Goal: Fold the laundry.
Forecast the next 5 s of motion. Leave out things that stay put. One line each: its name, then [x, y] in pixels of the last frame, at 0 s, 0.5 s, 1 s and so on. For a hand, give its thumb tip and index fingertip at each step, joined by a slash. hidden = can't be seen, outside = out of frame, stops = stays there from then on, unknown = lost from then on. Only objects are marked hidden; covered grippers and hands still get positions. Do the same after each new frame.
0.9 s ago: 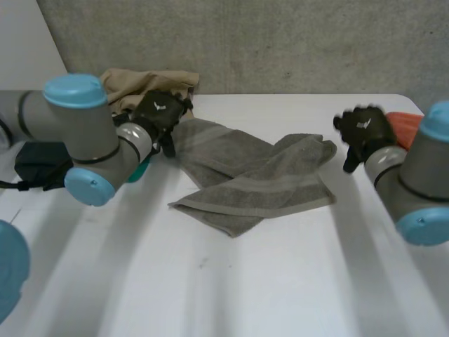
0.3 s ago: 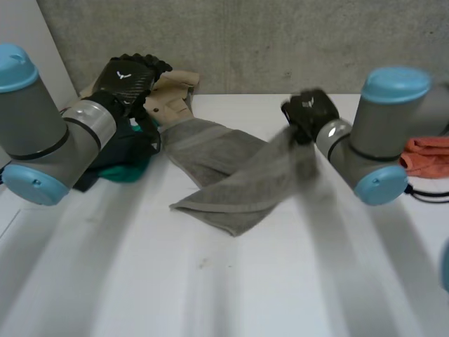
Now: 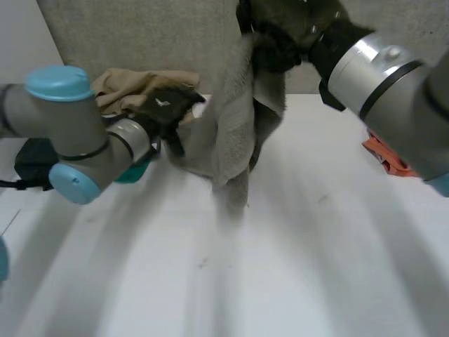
gray towel: [236, 130] [262, 139] [235, 206] [216, 215] [217, 214] [230, 190] [251, 196] [251, 196] [251, 196] [250, 192] [284, 192]
left robot hand: [180, 154]/[203, 100] [185, 136]/[192, 123] [206, 222]/[220, 168] [135, 232]/[163, 173] [165, 214]/[173, 199] [126, 186]/[142, 171] [150, 185]/[163, 147] [123, 201]/[152, 152] [117, 217]/[135, 161] [126, 227]/[150, 173] [133, 196]/[140, 185]
right robot hand: [264, 64]/[251, 46] [331, 51]/[322, 34] [316, 170]/[307, 124] [307, 232]/[281, 175] [309, 206]/[302, 184] [358, 144]/[349, 131] [347, 148]/[337, 117] [372, 208]/[349, 173] [353, 227]/[338, 204] [349, 124]/[343, 113] [388, 89]/[366, 79]

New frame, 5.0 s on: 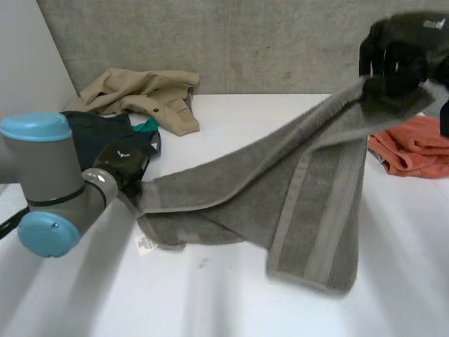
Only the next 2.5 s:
gray towel: [284, 192] [249, 157] [255, 70] [240, 142] [234, 171] [235, 166]
left robot hand: [133, 196]/[140, 185] [121, 107]/[127, 96] [106, 87]/[113, 76] [118, 178]/[128, 159] [139, 231]/[154, 203] [144, 215]/[155, 193]
right robot hand: [388, 89]/[366, 79] [363, 99]/[355, 86] [376, 72]/[368, 56] [363, 167]/[353, 154] [359, 205]/[348, 194] [362, 206]/[351, 195]

